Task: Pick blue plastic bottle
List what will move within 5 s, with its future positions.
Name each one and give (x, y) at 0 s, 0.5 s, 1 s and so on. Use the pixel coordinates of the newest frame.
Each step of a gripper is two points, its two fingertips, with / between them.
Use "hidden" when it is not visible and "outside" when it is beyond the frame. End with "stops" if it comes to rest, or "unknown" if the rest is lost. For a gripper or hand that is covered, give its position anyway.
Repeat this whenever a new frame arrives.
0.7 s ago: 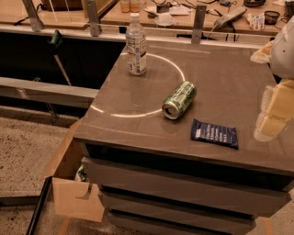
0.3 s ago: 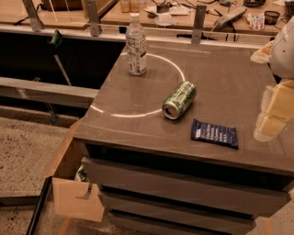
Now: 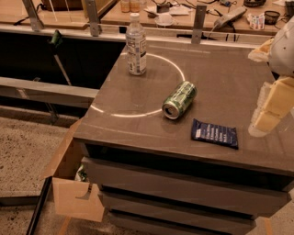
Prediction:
robot gripper: (254, 132)/(250, 56) (233, 104)/(241, 42) (215, 91)/(230, 35) (199, 86)/(220, 35) (186, 83)/(210, 36) (169, 76)/(194, 35) (151, 70)/(178, 34) (137, 67)/(167, 36) (126, 61)/(157, 35) (122, 55)/(147, 35) (125, 48)/(142, 34)

